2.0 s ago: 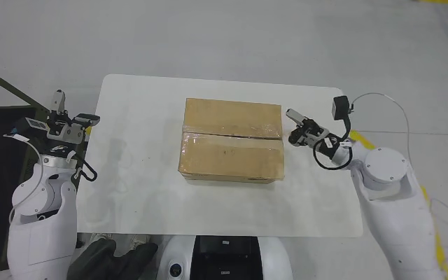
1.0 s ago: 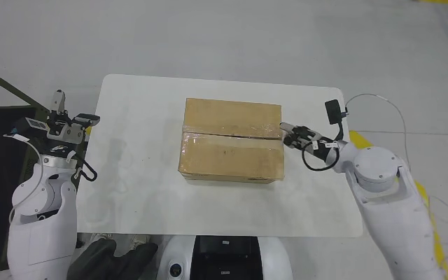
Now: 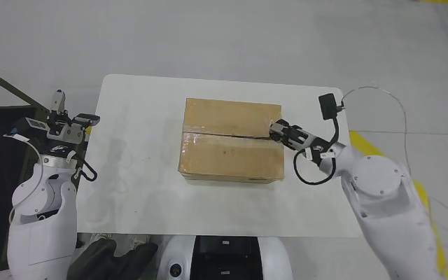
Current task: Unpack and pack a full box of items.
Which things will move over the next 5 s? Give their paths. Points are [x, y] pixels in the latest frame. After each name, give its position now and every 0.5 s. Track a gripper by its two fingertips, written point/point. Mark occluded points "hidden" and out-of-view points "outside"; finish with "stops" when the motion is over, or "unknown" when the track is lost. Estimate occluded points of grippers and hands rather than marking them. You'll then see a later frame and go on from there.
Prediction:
brown cardboard box: [232, 141] [232, 141] [232, 141] [232, 141] [232, 141] [232, 141] [232, 142] [234, 143] [236, 143] [239, 144] [242, 145]
clear packing tape strip: [230, 131] [219, 129] [212, 124] [207, 117] [218, 118] [230, 123] [235, 130] [237, 135] [239, 140] [242, 142] [244, 144]
robot's right gripper: [270, 125]/[270, 125] [249, 120]/[249, 120] [225, 111]/[225, 111] [223, 99]/[223, 99] [246, 104]/[246, 104] [276, 112]/[276, 112] [283, 122]/[283, 122] [290, 132]/[290, 132] [292, 134]/[292, 134] stops

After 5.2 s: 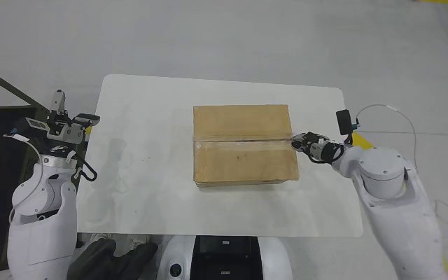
robot's right gripper: [293, 136]/[294, 136] [294, 127]/[300, 141] [307, 118]/[315, 144] [293, 120]/[293, 120] [259, 124]/[260, 125] [259, 124]/[259, 125] [261, 127]/[261, 127] [266, 133]/[266, 134] [266, 137]/[266, 137] [255, 136]/[255, 136] [236, 137]/[236, 138]

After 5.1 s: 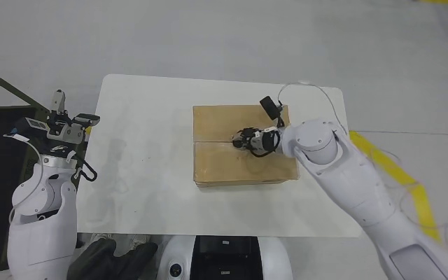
robot's right gripper: [232, 137]/[232, 137] [213, 142]/[214, 142] [197, 142]/[197, 142] [193, 134]/[193, 134] [200, 136]/[200, 136] [226, 132]/[227, 132] [250, 134]/[250, 134] [269, 131]/[269, 131] [282, 127]/[282, 127] [262, 128]/[262, 128] [262, 126]/[262, 127]

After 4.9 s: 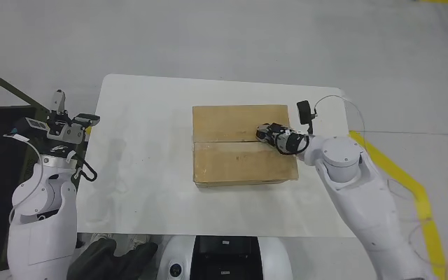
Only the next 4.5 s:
robot's right gripper: [257, 127]/[257, 127] [280, 125]/[280, 125] [286, 128]/[286, 128] [272, 130]/[272, 131] [293, 127]/[293, 127] [293, 125]/[293, 125] [317, 111]/[317, 112] [336, 98]/[330, 113] [346, 92]/[331, 123] [346, 92]/[331, 123]

